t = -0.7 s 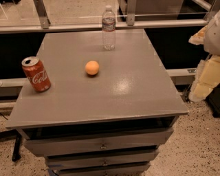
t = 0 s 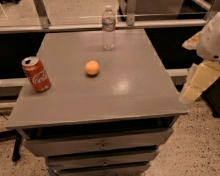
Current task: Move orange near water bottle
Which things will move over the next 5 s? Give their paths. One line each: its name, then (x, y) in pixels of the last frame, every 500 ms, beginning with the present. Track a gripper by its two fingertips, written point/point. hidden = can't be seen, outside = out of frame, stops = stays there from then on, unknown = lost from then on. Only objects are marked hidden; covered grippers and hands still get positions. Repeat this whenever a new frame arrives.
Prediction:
robot gripper: (183, 100)/(183, 45) (153, 99)/(159, 49) (122, 98)/(135, 54) (119, 96)/(133, 52) (111, 95)/(128, 54) (101, 92)/(121, 55) (95, 88)/(115, 54) (89, 83)/(111, 52) (86, 78)/(107, 53) (84, 74)/(102, 56) (88, 69)/(98, 60)

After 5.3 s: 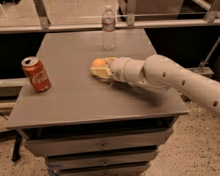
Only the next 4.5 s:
orange: (99, 66) (111, 62) (120, 58) (118, 54) (117, 50) (117, 46) stops
robot gripper: (91, 69)/(102, 60) (103, 65)/(113, 56) (111, 62)/(123, 52) (111, 58)/(121, 48) (110, 53)/(120, 44) (110, 50)/(119, 41) (110, 49)/(119, 39) (110, 50)/(124, 38) (107, 57)/(133, 35) (109, 57)/(135, 35)

